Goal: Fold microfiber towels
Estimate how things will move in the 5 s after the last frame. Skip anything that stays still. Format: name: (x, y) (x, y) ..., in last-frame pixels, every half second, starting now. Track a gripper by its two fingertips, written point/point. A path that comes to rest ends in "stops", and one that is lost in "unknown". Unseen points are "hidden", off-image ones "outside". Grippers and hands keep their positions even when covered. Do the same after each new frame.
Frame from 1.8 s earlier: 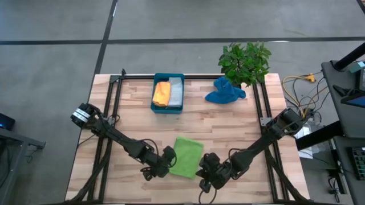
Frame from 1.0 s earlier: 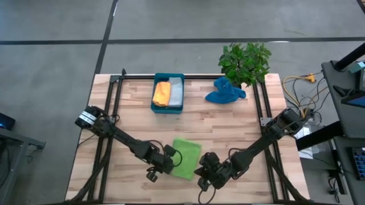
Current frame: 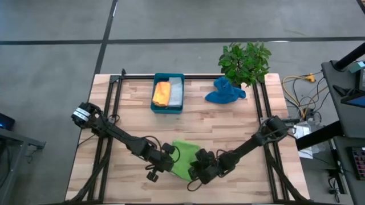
robot's left gripper: (169, 170)/(169, 170) (170, 167)/(170, 167) (172, 160)/(172, 160) (173, 158)/(173, 158) (174, 157)/(174, 157) (174, 156)/(174, 156) (174, 156)/(174, 156) (176, 155)/(176, 155) (176, 154)/(176, 154) (175, 154)/(175, 154) (173, 162)/(173, 162)
robot's right gripper: (191, 163)/(191, 163) (192, 169)/(192, 169) (192, 172)/(192, 172) (190, 170)/(190, 170) (188, 179)/(190, 174) (182, 181)/(185, 173) (181, 181)/(184, 173) (181, 172)/(185, 164) (180, 173)/(184, 167) (181, 173)/(181, 173) (191, 179)/(191, 179)

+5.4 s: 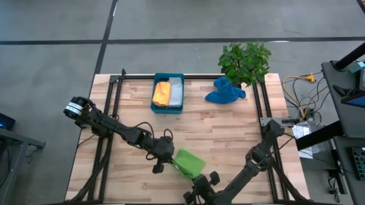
green microfiber towel: (189, 163) (188, 165) (189, 164) (192, 161) (192, 161) (193, 159) (195, 156) (196, 152) stops
robot's left gripper: (174, 162)/(174, 162) (174, 162)/(174, 162) (174, 161)/(174, 161) (179, 157)/(179, 157) (182, 156)/(182, 156) (184, 152)/(184, 152) (186, 148)/(186, 148) (187, 145)/(187, 145) (187, 139)/(187, 143) (191, 148)/(190, 152) (194, 145)/(193, 148)
robot's right gripper: (193, 178)/(193, 177) (184, 184)/(184, 184) (193, 173)/(193, 173) (199, 170)/(199, 170) (202, 170)/(202, 170) (205, 167)/(205, 167) (207, 160)/(207, 160) (209, 153)/(209, 153) stops

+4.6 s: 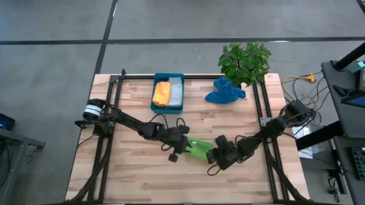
green microfiber towel: (197, 150) (197, 150) (197, 150) (197, 149) (197, 149) (200, 144) (197, 145) (195, 145) (194, 150) (193, 157) (192, 161)
robot's left gripper: (192, 148)/(191, 151) (193, 145)/(192, 148) (193, 143)/(192, 149) (193, 143)/(192, 148) (193, 143)/(192, 148) (190, 138)/(190, 143) (188, 144)/(191, 147) (191, 139)/(192, 141) (185, 137)/(185, 137) (181, 156)/(181, 157) (179, 160)/(179, 161)
robot's right gripper: (210, 151)/(210, 151) (209, 152)/(209, 152) (209, 149)/(213, 147) (200, 158)/(203, 149) (204, 157)/(208, 146) (203, 156)/(209, 146) (203, 157)/(211, 156) (199, 170)/(203, 160) (199, 162)/(205, 162) (201, 164)/(207, 161) (206, 163)/(213, 164)

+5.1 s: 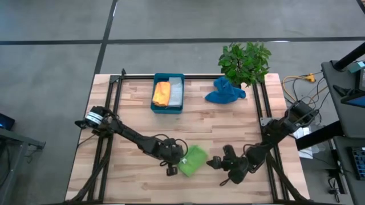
green microfiber towel: (192, 161) (194, 160) (195, 160) (195, 160) (197, 161) (196, 161) (196, 161) (197, 161) (197, 160) (198, 158) (198, 157)
robot's left gripper: (179, 160)/(179, 161) (183, 158)/(183, 158) (184, 160)/(184, 160) (188, 164)/(188, 164) (185, 167)/(185, 167) (185, 167)/(185, 167) (186, 167)/(186, 167) (189, 166)/(189, 166) (189, 165)/(189, 165) (191, 164)/(191, 164) (194, 164)/(194, 164)
robot's right gripper: (206, 162)/(214, 163) (204, 158)/(212, 159) (204, 164)/(211, 161) (202, 168)/(208, 161) (206, 163)/(214, 163) (202, 161)/(209, 162) (200, 157)/(207, 159) (196, 157)/(203, 157) (196, 159)/(203, 159) (200, 162)/(207, 163) (197, 158)/(204, 160)

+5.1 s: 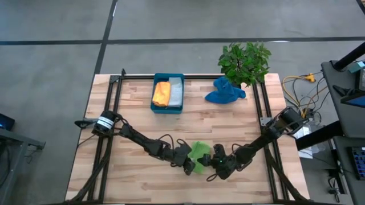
green microfiber towel: (198, 157) (198, 155) (198, 154) (199, 154) (199, 155) (199, 155) (199, 155) (197, 155) (194, 157) (194, 155) (192, 162)
robot's left gripper: (195, 164)/(195, 164) (193, 164)/(193, 164) (193, 153)/(193, 153) (187, 148)/(187, 148) (189, 148)/(189, 148) (193, 154)/(193, 154) (193, 154)/(193, 154) (195, 148)/(195, 148) (192, 141)/(193, 147) (185, 139)/(186, 145) (184, 140)/(182, 148)
robot's right gripper: (197, 158)/(204, 160) (197, 158)/(204, 159) (198, 158)/(206, 159) (199, 156)/(207, 157) (198, 153)/(206, 154) (197, 153)/(205, 153) (198, 154)/(203, 154) (199, 155)/(200, 155) (197, 156)/(197, 156) (197, 156)/(197, 156) (197, 164)/(197, 164)

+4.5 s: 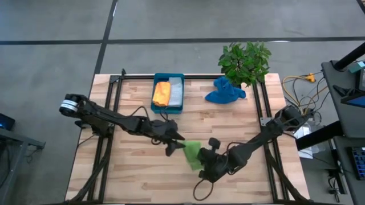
green microfiber towel: (194, 155) (192, 162) (190, 168) (188, 170) (187, 169) (187, 168) (187, 167) (186, 166) (180, 157) (171, 145) (163, 134)
robot's left gripper: (185, 139)/(186, 145) (184, 140)/(182, 148) (189, 151)/(185, 158) (185, 163)/(182, 167) (186, 167)/(181, 170) (186, 159)/(184, 164) (187, 163)/(183, 169) (186, 164)/(185, 166) (182, 160)/(182, 160) (169, 142)/(169, 142) (157, 130)/(157, 130)
robot's right gripper: (197, 156)/(197, 156) (197, 164)/(197, 164) (194, 172)/(194, 172) (195, 171)/(195, 171) (193, 167)/(193, 166) (194, 166)/(194, 166) (194, 167)/(194, 167) (194, 166)/(194, 166) (193, 165)/(193, 165) (193, 166)/(195, 159) (200, 174)/(202, 168)

